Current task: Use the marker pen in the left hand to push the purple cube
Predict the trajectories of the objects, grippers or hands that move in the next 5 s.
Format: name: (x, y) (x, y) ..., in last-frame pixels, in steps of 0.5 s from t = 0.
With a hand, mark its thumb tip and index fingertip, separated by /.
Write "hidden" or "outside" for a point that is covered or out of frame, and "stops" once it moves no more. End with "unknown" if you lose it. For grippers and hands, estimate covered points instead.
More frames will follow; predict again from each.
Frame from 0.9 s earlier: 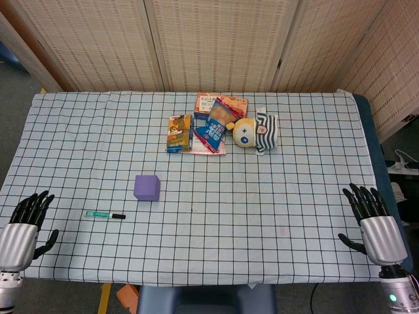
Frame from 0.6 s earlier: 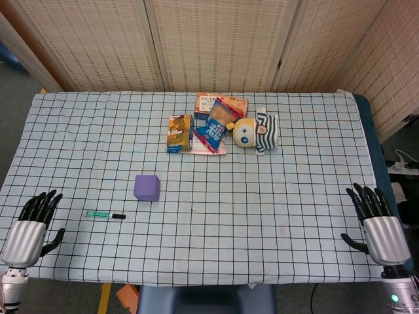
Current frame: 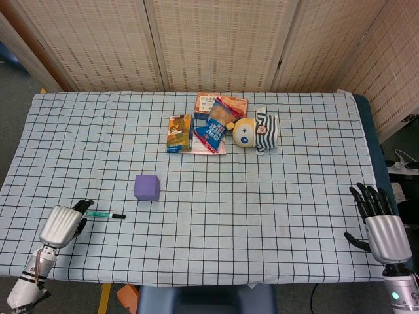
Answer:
green marker pen with black cap: (105, 215) (105, 215) (105, 215) (105, 215) (105, 214) (103, 202) (103, 188) (108, 182) (117, 183) (132, 186) (151, 191)
purple cube: (147, 188) (147, 188) (147, 188) (147, 188) (147, 188) (147, 188) (147, 188) (147, 188) (151, 188) (163, 190) (181, 194)
left robot hand: (86, 219)/(93, 202) (94, 218)/(103, 207) (98, 217)/(106, 206) (98, 217)/(104, 207) (96, 215)/(102, 207) (95, 205)/(99, 195) (94, 191)/(99, 182) (99, 184)/(105, 175) (110, 185)/(116, 177) (125, 187)/(131, 179) (145, 192)/(151, 184)
right robot hand: (345, 234)/(350, 188) (344, 235)/(348, 189) (343, 237)/(347, 190) (343, 237)/(347, 191) (343, 239)/(346, 192) (342, 239)/(345, 193) (342, 239)/(346, 192) (344, 238)/(348, 191) (344, 239)/(348, 192) (345, 240)/(349, 193) (347, 242)/(352, 194)

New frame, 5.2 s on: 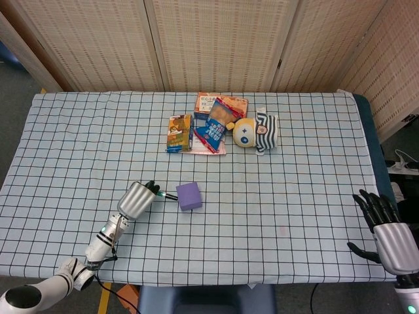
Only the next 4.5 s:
green marker pen with black cap: (159, 193) (176, 194) (184, 189) (196, 187) (207, 189) (194, 189) (130, 191) (110, 194) (107, 193) (107, 193)
purple cube: (189, 196) (206, 195) (214, 192) (225, 190) (235, 189) stops
left robot hand: (153, 194)/(159, 187) (171, 195)/(177, 187) (180, 191)/(185, 183) (192, 189)/(197, 181) (203, 191)/(208, 182) (189, 190)/(194, 182) (122, 193)/(126, 185) (104, 198)/(109, 187) (98, 212)/(103, 188) (67, 238)/(58, 203)
right robot hand: (348, 243)/(354, 195) (353, 247)/(360, 198) (356, 246)/(364, 197) (359, 245)/(370, 195) (363, 245)/(376, 195) (361, 246)/(372, 197) (351, 250)/(358, 201) (346, 250)/(351, 202) stops

